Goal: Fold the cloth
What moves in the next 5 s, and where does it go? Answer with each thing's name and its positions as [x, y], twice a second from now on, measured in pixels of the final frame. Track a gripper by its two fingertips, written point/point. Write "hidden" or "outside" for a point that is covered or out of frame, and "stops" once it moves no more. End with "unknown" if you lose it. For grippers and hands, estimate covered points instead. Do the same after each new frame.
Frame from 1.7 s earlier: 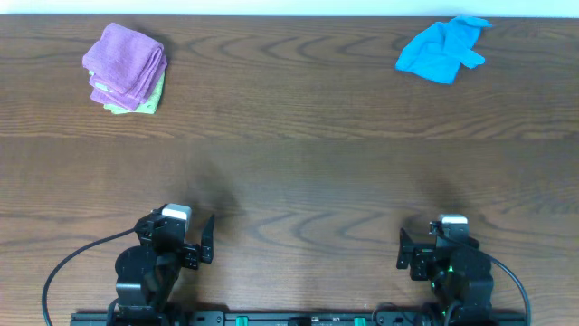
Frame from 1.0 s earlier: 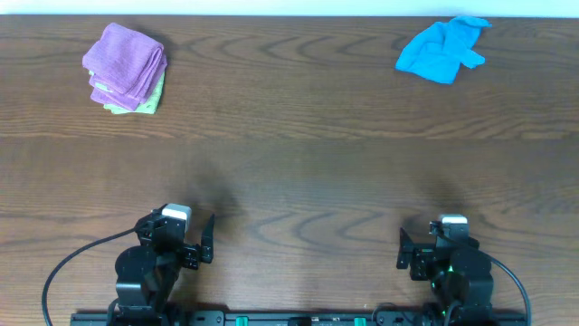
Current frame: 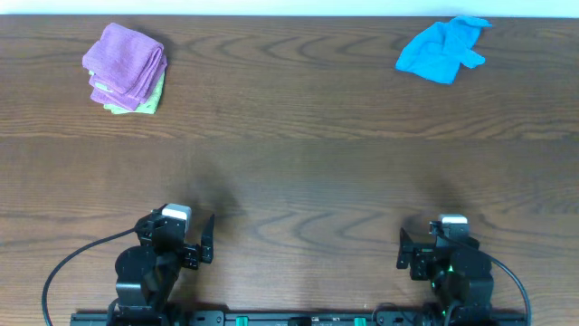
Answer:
blue cloth: [442, 50] [442, 50] [442, 50] [442, 50] [442, 50] [442, 49] [442, 49] [435, 52] [430, 54] stops
robot's right gripper: [403, 231]/[449, 230] [416, 190]/[446, 205] [418, 143]/[452, 157] [414, 68]/[449, 83] [437, 29]/[469, 46] [430, 43]/[456, 59] [440, 60]/[440, 60] [412, 68]/[412, 68] [388, 16]/[393, 16] [420, 37]/[458, 44] [419, 60]/[440, 64]

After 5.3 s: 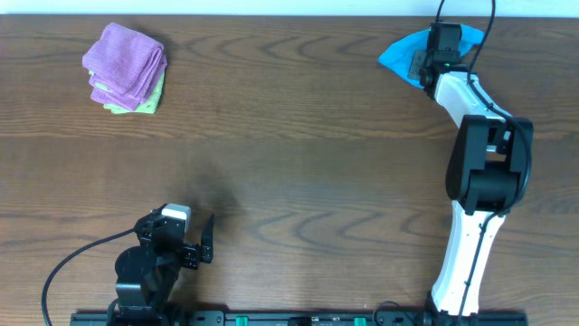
blue cloth: [430, 54] [400, 54] [342, 60] [297, 116] [380, 156] [373, 181] [342, 145] [384, 116] [391, 110] [319, 136] [290, 146]
robot's right gripper: [432, 64]/[432, 64] [391, 54]/[391, 54] [338, 13]/[338, 13] [329, 74]/[329, 74] [392, 130]/[392, 130] [388, 133]/[388, 133] [331, 108]/[331, 108] [462, 78]/[462, 78] [286, 134]/[305, 124] [320, 132]/[339, 124] [333, 142]/[333, 142]

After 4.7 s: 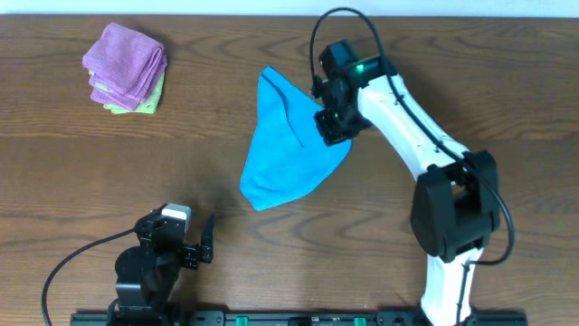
blue cloth: [290, 146] [290, 146] [318, 153] [353, 161] stops
robot's left gripper: [167, 207]/[211, 217] [167, 207]/[211, 217] [167, 207]/[211, 217] [167, 207]/[211, 217] [168, 207]/[211, 217] [238, 216]/[261, 254] [243, 218]/[260, 253] [228, 203]/[252, 223] [251, 169]/[282, 185] [314, 147]/[347, 172] [335, 155]/[363, 181]
robot's right gripper: [331, 139]/[331, 139] [341, 140]/[341, 140] [389, 173]/[389, 173] [403, 178]/[403, 178] [410, 163]/[410, 163] [394, 204]/[432, 198] [402, 243]/[437, 232] [401, 224]/[437, 211] [402, 214]/[438, 200] [422, 197]/[461, 187] [429, 200]/[470, 192]

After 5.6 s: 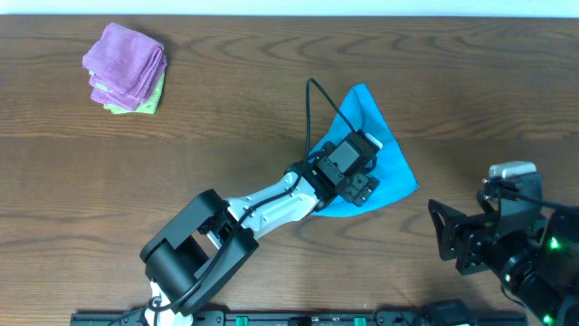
robot's left gripper: [340, 156]/[371, 182] [348, 169]/[367, 187] [347, 167]/[361, 181] [347, 168]/[357, 176] [351, 169]/[354, 172] [346, 160]/[350, 164] [346, 159]/[355, 167] [348, 162]/[357, 171] [346, 164]/[355, 173] [347, 165]/[355, 172] [347, 166]/[348, 166]

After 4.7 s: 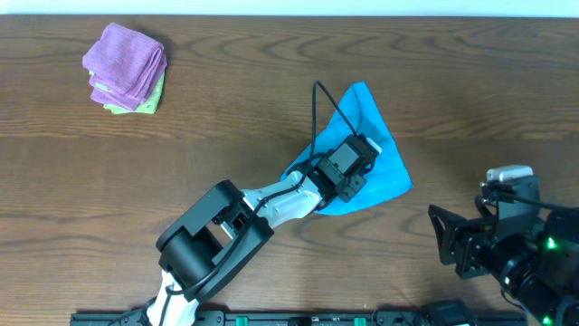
blue cloth: [350, 160] [347, 158] [338, 153] [333, 149] [333, 149] [333, 149] [333, 149] [333, 149] [326, 153] [318, 158] [318, 161]
robot's left gripper: [348, 165]/[354, 171] [337, 156]/[337, 157] [272, 112]/[272, 112] [236, 109]/[275, 115] [269, 156]/[305, 165] [260, 123]/[298, 134] [257, 126]/[293, 136] [260, 120]/[296, 129] [251, 118]/[287, 127] [247, 116]/[284, 127] [229, 127]/[270, 136]
robot's right gripper: [430, 208]/[472, 199] [430, 209]/[472, 201] [430, 209]/[472, 200] [426, 200]/[467, 192] [429, 186]/[438, 184] [403, 165]/[403, 165] [392, 177]/[392, 177] [392, 188]/[392, 188] [368, 202]/[368, 202] [356, 212]/[356, 212] [362, 209]/[362, 209]

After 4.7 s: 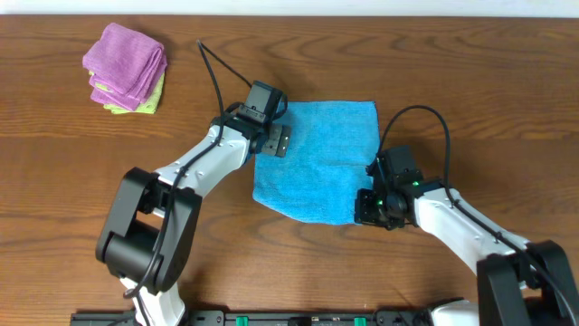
robot's left gripper: [242, 129]/[278, 139] [231, 139]/[272, 148] [233, 176]/[269, 181] [242, 187]/[272, 189] [255, 187]/[282, 188] [269, 203]/[290, 199] [280, 204]/[294, 201] [259, 229]/[283, 220] [260, 224]/[289, 220] [247, 226]/[283, 226] [263, 236]/[298, 241]
robot's right gripper: [358, 215]/[358, 215] [364, 205]/[365, 205] [358, 205]/[381, 206] [357, 205]/[379, 206] [358, 205]/[378, 205] [358, 205]/[378, 205] [357, 205]/[377, 206] [355, 201]/[376, 201] [375, 186]/[393, 188] [387, 201]/[401, 205] [399, 208]/[410, 213]

